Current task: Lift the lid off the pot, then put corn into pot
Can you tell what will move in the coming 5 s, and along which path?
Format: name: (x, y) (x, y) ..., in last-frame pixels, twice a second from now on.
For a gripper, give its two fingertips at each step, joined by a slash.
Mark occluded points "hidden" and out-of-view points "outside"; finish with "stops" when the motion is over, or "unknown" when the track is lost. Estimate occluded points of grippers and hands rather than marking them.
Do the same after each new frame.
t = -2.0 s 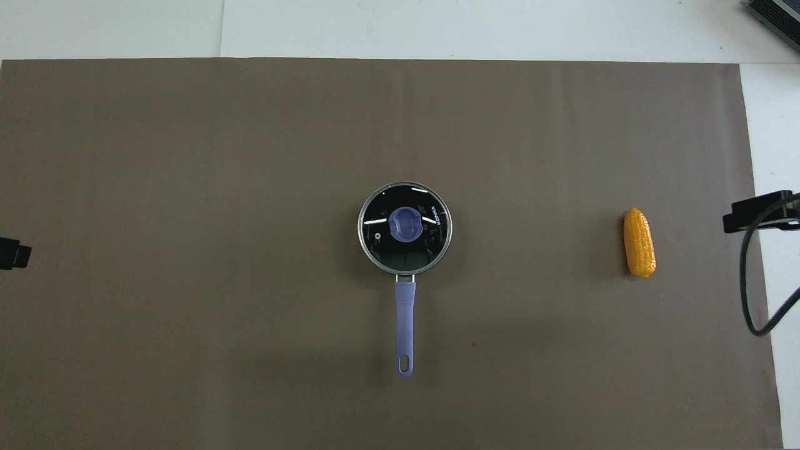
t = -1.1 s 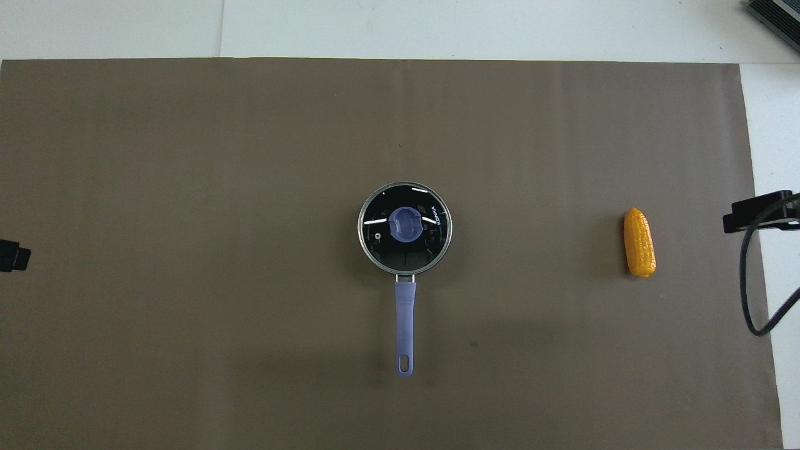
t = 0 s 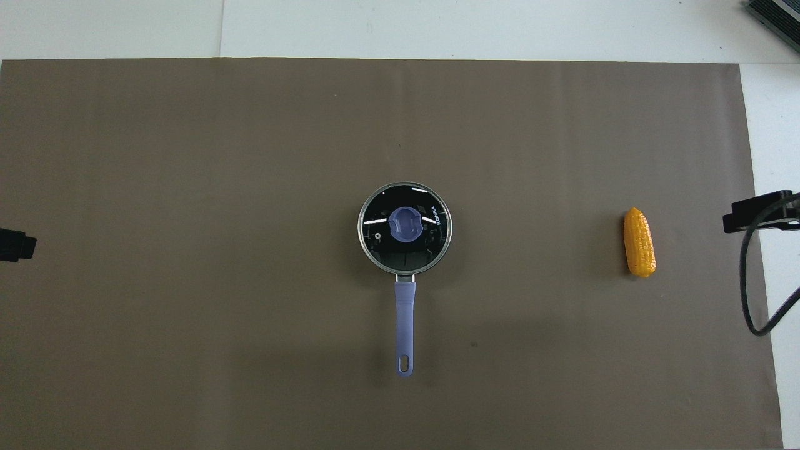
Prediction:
yellow corn cob: (639, 243) (639, 243) (639, 243) (639, 243) (639, 243) (637, 243) (648, 232) (680, 205) (693, 201) (682, 206) (661, 211)
robot's left gripper: (24, 246)/outside (76, 235)/outside (191, 229)/(113, 218) (282, 230)/(211, 223) (369, 235)/(305, 231) (419, 234)/(364, 236) (431, 225)/(380, 228) (431, 220)/(381, 222) (427, 224)/(382, 226) (421, 225)/(388, 227) (419, 223)/(388, 226)
robot's right gripper: outside/(730, 224) outside/(734, 224) (755, 216)/(693, 212) (690, 216)/(640, 212) (663, 238)/(619, 234) (657, 232)/(615, 229) (647, 234)/(629, 232) (685, 187)/(664, 185) (714, 188)/(691, 182) (683, 197)/(661, 188) (650, 204)/(628, 193)

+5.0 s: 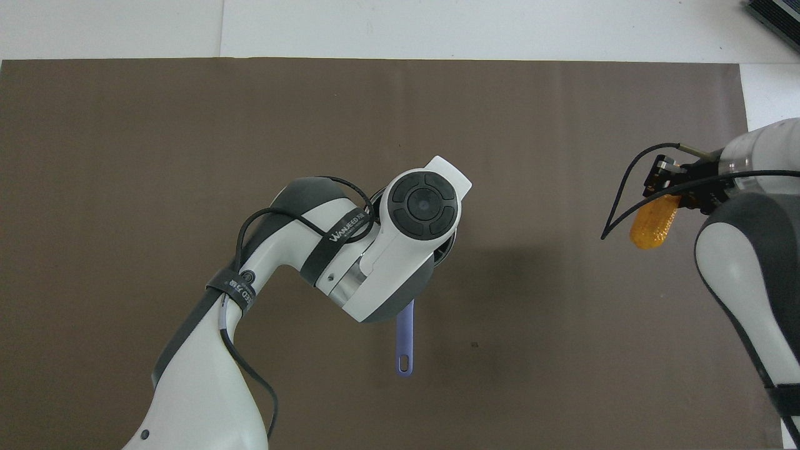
glass lid with blue knob: (405, 229) (393, 226) (314, 220) (235, 208) (172, 203) (139, 206) (143, 207) (157, 216) (160, 221) stops
yellow corn cob: (661, 211) (593, 222) (546, 232) (498, 224) (432, 227) (420, 229) (407, 229) stops
robot's left gripper: (419, 223)/(388, 226) (399, 224)/(366, 228) (319, 211)/(284, 211) (240, 205)/(207, 201) (172, 203)/(140, 196) (140, 207)/(109, 199) (144, 209)/(116, 201) (159, 217)/(131, 210) (161, 220)/(134, 215) (164, 223)/(133, 217) (160, 211)/(114, 203)
robot's right gripper: (650, 204)/(628, 193) (603, 214)/(582, 200) (562, 225)/(543, 210) (519, 216)/(502, 202) (450, 218)/(432, 205) (432, 219)/(412, 217) (417, 217)/(398, 221) (413, 221)/(394, 225) stops

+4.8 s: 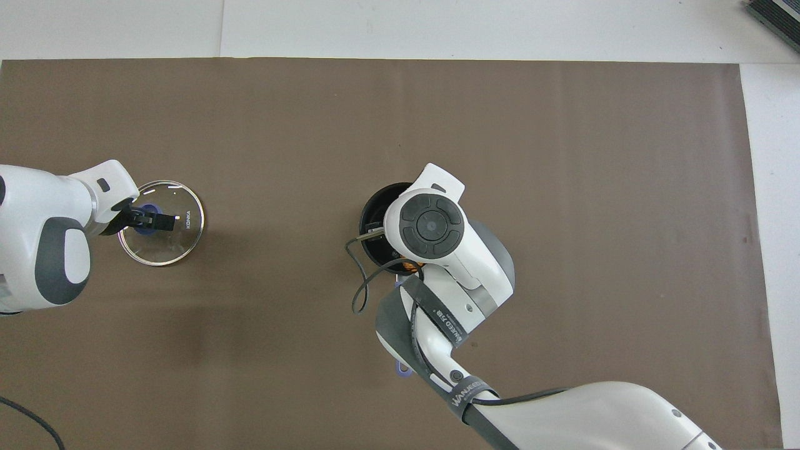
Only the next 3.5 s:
robot's left gripper: (166, 220)/(121, 212) (147, 202)/(97, 192) (93, 196)/(31, 182) (48, 212)/outside (47, 235)/outside (33, 232)/outside (32, 234)/outside (34, 235)/outside
robot's right gripper: (415, 221)/(392, 226) (416, 220)/(390, 226) (450, 204)/(420, 208) (542, 209)/(486, 212) (628, 216)/(565, 215) (687, 217)/(619, 211) (772, 221)/(700, 220) (796, 224)/(724, 219)

